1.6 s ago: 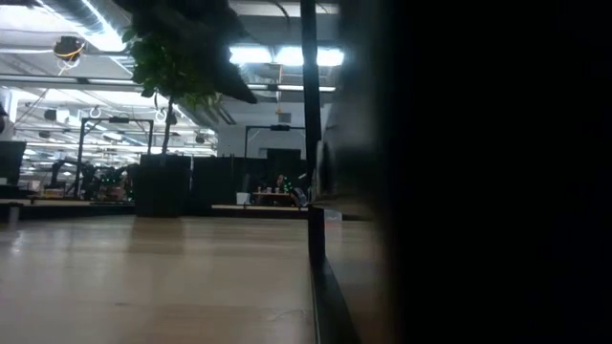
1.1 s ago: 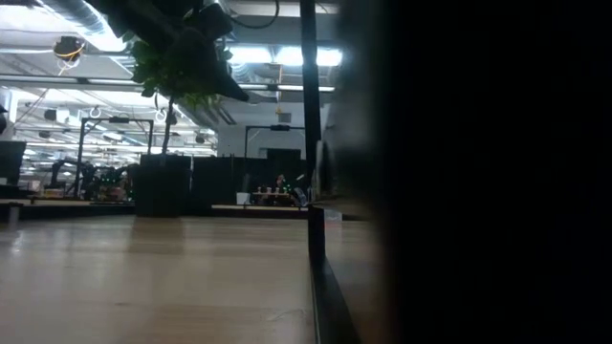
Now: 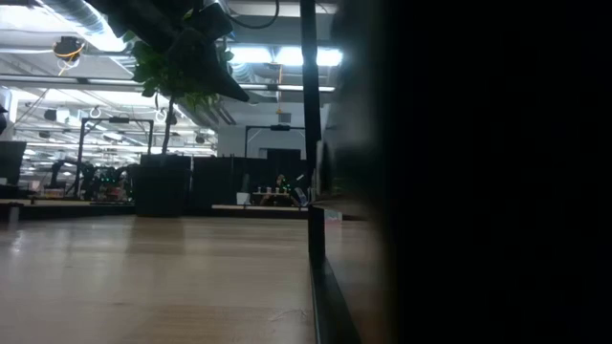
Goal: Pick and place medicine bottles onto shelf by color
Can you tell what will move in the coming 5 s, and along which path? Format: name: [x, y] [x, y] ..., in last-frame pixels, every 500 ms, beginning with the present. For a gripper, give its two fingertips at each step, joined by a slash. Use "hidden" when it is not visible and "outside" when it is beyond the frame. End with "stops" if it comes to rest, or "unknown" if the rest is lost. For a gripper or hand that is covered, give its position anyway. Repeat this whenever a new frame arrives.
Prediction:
robot's right gripper: [341, 98]/[343, 103] [332, 114]/[335, 116] [334, 130]/[337, 129] [337, 172]/[339, 168] [331, 179]/[337, 172] [332, 189]/[339, 182] [331, 196]/[337, 189] [331, 195]/[336, 190] [332, 194]/[337, 192] [331, 193]/[336, 192] [326, 180]/[331, 180]

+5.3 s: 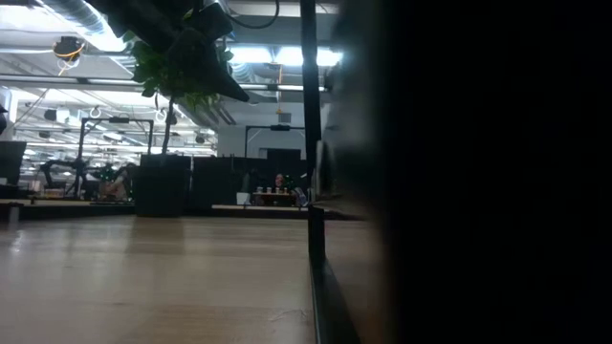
robot's left gripper: [249, 97]/[245, 94] [249, 97]/[245, 94] [251, 75]/[234, 60] [236, 41]/[201, 18] outside outside outside outside stops
robot's right gripper: [339, 145]/[344, 146] [381, 89]/[383, 94] [456, 53]/[453, 63] [576, 7]/[562, 26] outside outside outside outside outside outside outside

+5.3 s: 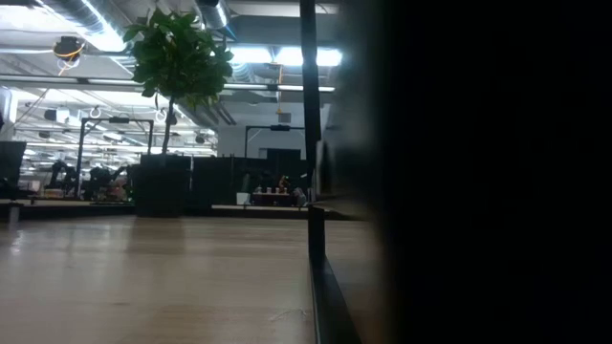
robot's left gripper: outside outside outside outside outside [270, 15]/[270, 3] [267, 48]/[275, 40] [265, 53]/[274, 47] stops
robot's right gripper: outside outside outside outside [488, 41]/[497, 45] [467, 93]/[478, 93] [457, 133]/[463, 131] [466, 152]/[476, 148] [462, 152]/[472, 147] [447, 149]/[459, 147] [445, 150]/[459, 148]

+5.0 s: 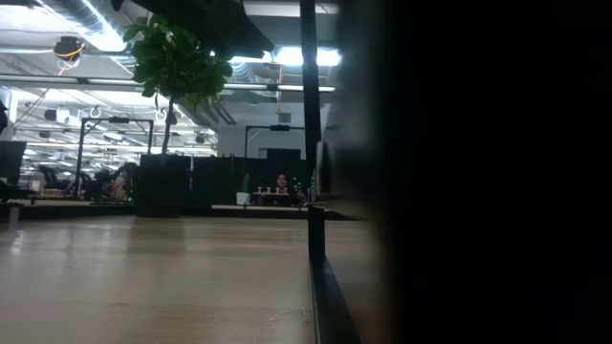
robot's right gripper: [445, 150]/[459, 148] [446, 164]/[465, 154] [463, 186]/[475, 171] [468, 194]/[477, 178] [464, 197]/[474, 186] [459, 198]/[472, 192] [461, 198]/[471, 193] [461, 196]/[467, 193] [454, 181]/[460, 179] [487, 130]/[492, 130] [550, 98]/[547, 104]

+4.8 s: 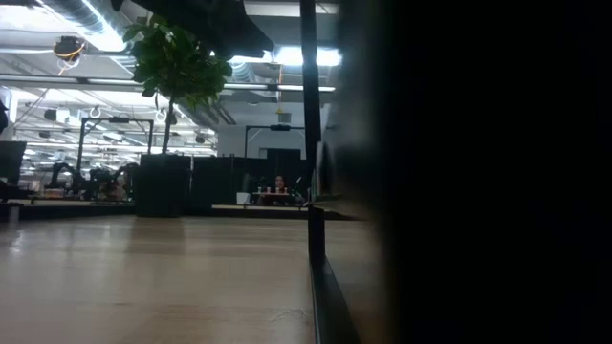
robot's left gripper: [265, 53]/[274, 46] [270, 21]/outside [264, 2]/outside [262, 8]/outside stops
robot's right gripper: [524, 115]/[525, 118] [609, 79]/[595, 89] outside outside outside outside outside outside outside outside [531, 19]/[516, 30]

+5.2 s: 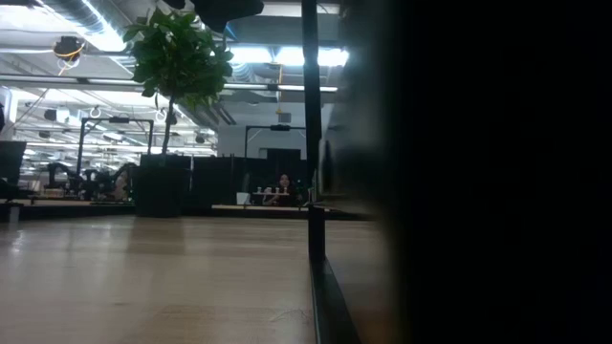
robot's left gripper: [262, 7]/outside [262, 7]/outside [267, 37]/[266, 24] [265, 51]/[269, 42] [263, 59]/[269, 52] [263, 61]/[269, 55] [263, 61]/[269, 55] [260, 67]/[266, 61] stops
robot's right gripper: [480, 25]/[480, 28] [449, 89]/[451, 86] [429, 110]/[436, 111] [457, 135]/[473, 132] [479, 160]/[498, 154] [479, 174]/[498, 168] [479, 175]/[499, 169] [479, 175]/[499, 169] [479, 175]/[498, 170] [488, 187]/[505, 180] [480, 186]/[497, 180]

